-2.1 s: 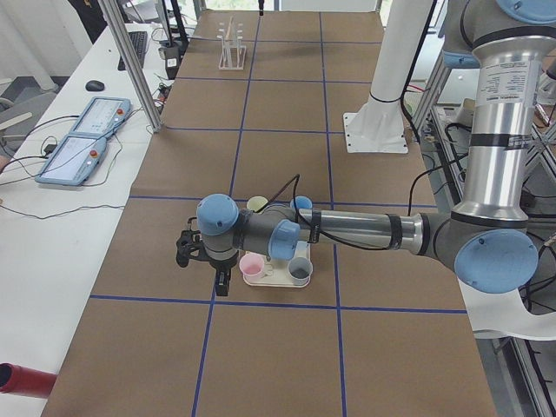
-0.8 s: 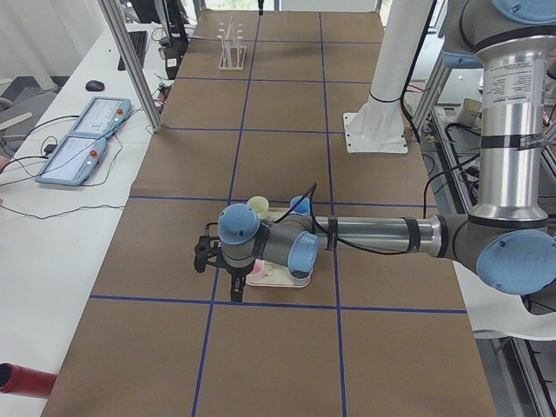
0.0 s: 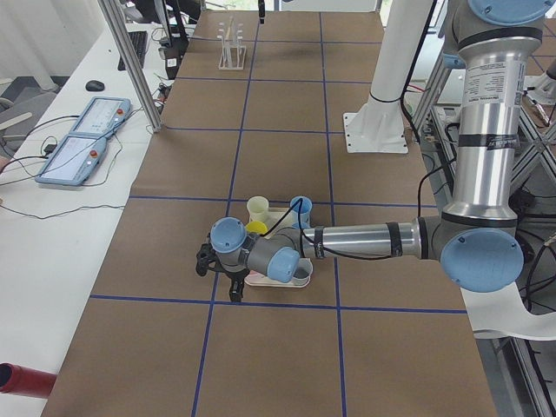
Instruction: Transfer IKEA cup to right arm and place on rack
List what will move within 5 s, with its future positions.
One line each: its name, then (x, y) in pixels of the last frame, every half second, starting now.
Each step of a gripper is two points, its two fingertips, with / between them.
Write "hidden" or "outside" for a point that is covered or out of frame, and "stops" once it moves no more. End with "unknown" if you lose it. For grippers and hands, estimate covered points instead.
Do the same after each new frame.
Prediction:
pink cup: (253, 268) (253, 268) (249, 267) (238, 264) (226, 228) hidden hidden hidden hidden (279, 41) (281, 38)
robot's left gripper: (239, 295)/(244, 268) (245, 292)/(251, 266) (250, 281)/(251, 274) (236, 268)/(236, 267) (225, 239)/(225, 238) (234, 171)/(234, 171) (251, 124)/(250, 124) (264, 95)/(263, 94) (273, 69)/(273, 68) (281, 55)/(281, 54) (287, 47)/(287, 47)
robot's right gripper: (264, 26)/(263, 20) (265, 28)/(264, 21) (265, 29)/(264, 23) (264, 31)/(262, 25) (263, 42)/(261, 36) (259, 58)/(259, 54) (257, 57)/(259, 59) (258, 52)/(262, 63) (274, 34)/(275, 56) (277, 26)/(278, 50) (278, 25)/(279, 49)

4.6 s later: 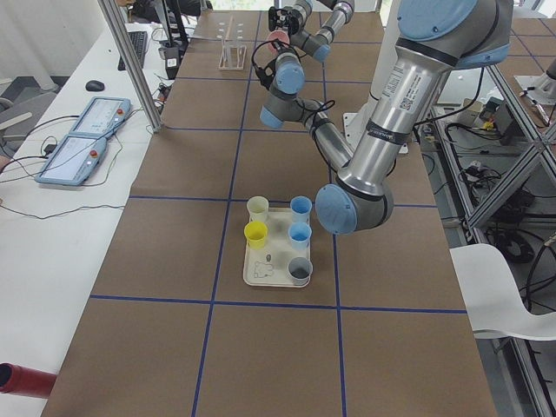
pink cup: (279, 41) (281, 37) (283, 36) (285, 35) (284, 36) (279, 38) (274, 41) (255, 44) (237, 41) (238, 26) (240, 19)
robot's left gripper: (284, 52)/(283, 51) (287, 47)/(287, 47) (288, 47)/(287, 46) (291, 46)/(291, 46) (291, 45)/(291, 45) (291, 46)/(286, 40) (286, 62)/(273, 42) (274, 90)/(263, 69) (266, 104)/(254, 84) (265, 109)/(253, 90) (264, 114)/(252, 95)
robot's right gripper: (278, 26)/(278, 50) (279, 25)/(279, 49) (282, 22)/(281, 47) (282, 22)/(282, 47) (282, 24)/(281, 45) (281, 26)/(281, 44) (279, 26)/(278, 44) (254, 39)/(253, 52) (235, 32)/(234, 35) (235, 20)/(232, 15) (248, 17)/(244, 10)

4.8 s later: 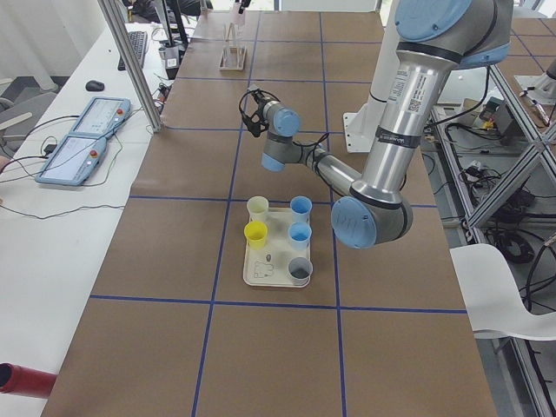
pink cup: (239, 17) (240, 22) (242, 26) (243, 30) (242, 35) (241, 40) stops
robot's left gripper: (265, 111)/(253, 93) (264, 117)/(252, 99) (264, 120)/(251, 102) (263, 121)/(251, 103) (263, 121)/(251, 103) (263, 121)/(251, 103) (260, 131)/(250, 111) (247, 172)/(243, 148) (225, 212)/(225, 185) (250, 273)/(253, 244) (289, 297)/(290, 269)
robot's right gripper: (242, 16)/(238, 10) (251, 22)/(248, 16) (249, 27)/(245, 21) (244, 29)/(241, 23) (242, 32)/(239, 26) (244, 35)/(240, 27) (243, 34)/(239, 26) (246, 38)/(244, 31) (250, 47)/(249, 40) (253, 53)/(252, 47) (255, 55)/(253, 49)

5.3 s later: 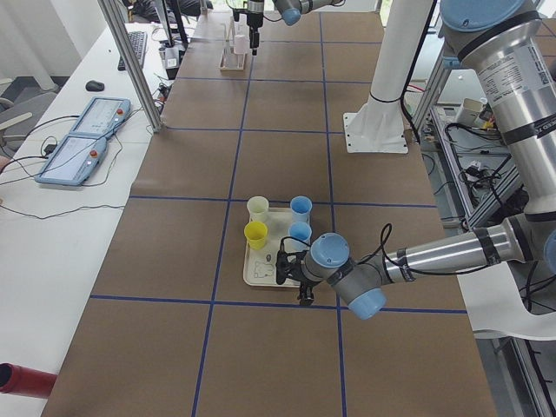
robot's left gripper: (299, 298)/(299, 270) (296, 295)/(297, 273) (298, 273)/(298, 272) (280, 255)/(280, 254) (241, 200)/(241, 199) (235, 130)/(235, 129) (254, 83)/(253, 82) (267, 57)/(267, 57) (270, 44)/(269, 44) (270, 39)/(269, 39) (272, 39)/(271, 39)
robot's right gripper: (255, 57)/(253, 50) (256, 58)/(254, 52) (256, 60)/(254, 53) (255, 60)/(252, 53) (251, 60)/(250, 55) (246, 57)/(249, 60) (253, 40)/(256, 53) (262, 22)/(264, 43) (267, 17)/(267, 40) (269, 15)/(270, 39) (269, 13)/(269, 37)

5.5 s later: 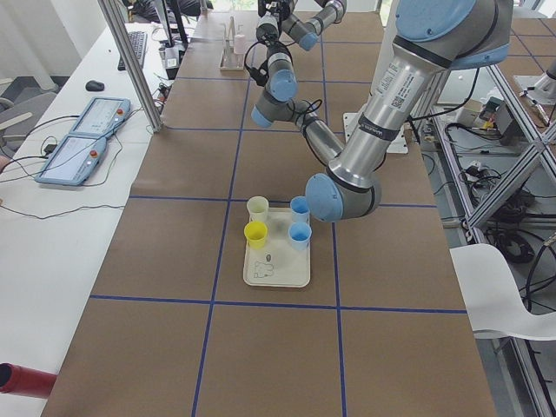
grey cup: (267, 32) (267, 32) (268, 32) (268, 31) (268, 31) (268, 31) (268, 32) (268, 32) (252, 31) (240, 28) (241, 23)
robot's left gripper: (274, 38)/(274, 38) (274, 38)/(274, 38) (275, 38)/(274, 38) (275, 38)/(275, 37) (276, 37)/(275, 37) (276, 38)/(275, 37) (282, 46)/(268, 32) (273, 66)/(258, 47) (264, 78)/(251, 59) (261, 84)/(248, 65) (261, 86)/(248, 67)
robot's right gripper: (269, 13)/(269, 38) (269, 13)/(269, 38) (269, 14)/(269, 37) (268, 14)/(269, 37) (267, 13)/(268, 36) (267, 16)/(267, 34) (267, 17)/(268, 35) (268, 20)/(267, 36) (257, 38)/(255, 47) (241, 17)/(239, 19) (245, 6)/(243, 3)

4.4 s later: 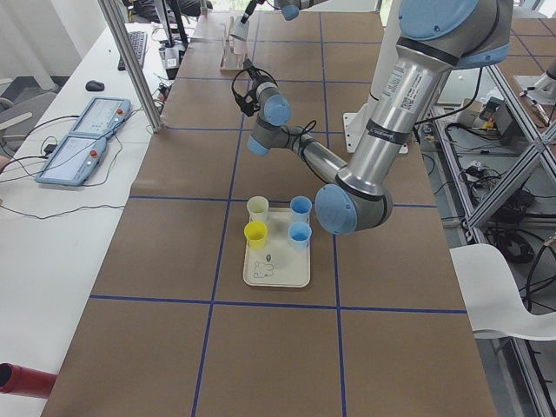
robot's left gripper: (262, 83)/(249, 64) (260, 86)/(248, 67) (261, 88)/(248, 69) (260, 89)/(247, 71) (260, 89)/(247, 71) (261, 89)/(248, 71) (261, 89)/(248, 71) (261, 89)/(248, 70) (260, 89)/(247, 70) (252, 107)/(244, 85) (221, 140)/(220, 114)
robot's right gripper: (244, 26)/(242, 30) (243, 6)/(241, 4) (245, 12)/(243, 7) (243, 20)/(242, 14) (242, 22)/(240, 16) (240, 24)/(239, 18) (242, 27)/(240, 21) (242, 31)/(240, 25) (239, 35)/(238, 27) stops

